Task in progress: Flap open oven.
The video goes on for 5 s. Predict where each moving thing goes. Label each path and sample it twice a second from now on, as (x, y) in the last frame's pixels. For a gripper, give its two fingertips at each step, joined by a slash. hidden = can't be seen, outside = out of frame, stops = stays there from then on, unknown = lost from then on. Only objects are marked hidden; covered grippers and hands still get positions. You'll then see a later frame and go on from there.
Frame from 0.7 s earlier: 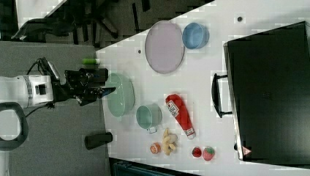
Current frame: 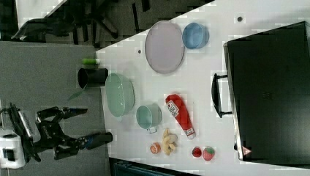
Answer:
oven door with black handle: (227, 95) (227, 95) (227, 95) (227, 95) (227, 95) (227, 95) (227, 95) (225, 95) (222, 95) stops
black two-finger gripper: (93, 140)/(87, 110) (113, 134)/(108, 115) (132, 129)/(128, 120) (162, 120)/(158, 117) (195, 111)/(190, 110) (213, 107)/(206, 107) (230, 103)/(223, 105) (227, 100)/(223, 102) (219, 99)/(217, 99) (215, 98)/(214, 98) (213, 97)/(211, 98)

